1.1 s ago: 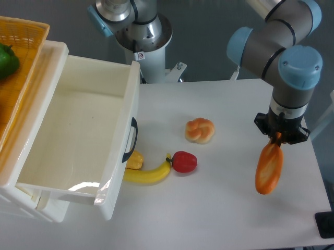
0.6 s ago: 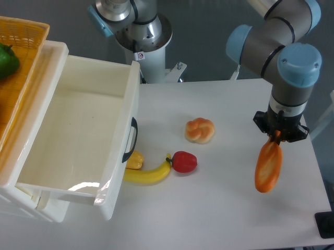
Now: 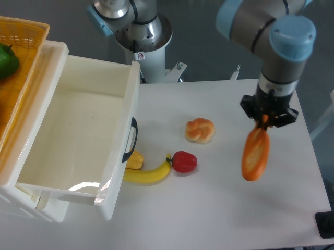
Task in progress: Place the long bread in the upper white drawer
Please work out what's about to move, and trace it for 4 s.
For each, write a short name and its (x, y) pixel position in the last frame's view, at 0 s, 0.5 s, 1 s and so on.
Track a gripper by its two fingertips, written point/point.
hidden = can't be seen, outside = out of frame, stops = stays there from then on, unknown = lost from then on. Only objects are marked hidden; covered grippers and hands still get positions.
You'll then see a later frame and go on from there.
long bread: (262, 135) (216, 119) (153, 105) (107, 107) (91, 115) (98, 138) stops
gripper: (264, 128)/(262, 127) (215, 108)/(214, 108) (157, 94)/(155, 94) (105, 98)/(103, 97) (104, 107)/(83, 101) (106, 112)/(71, 102) (112, 108)/(76, 99) (197, 94)/(159, 94) (247, 102)/(212, 100)

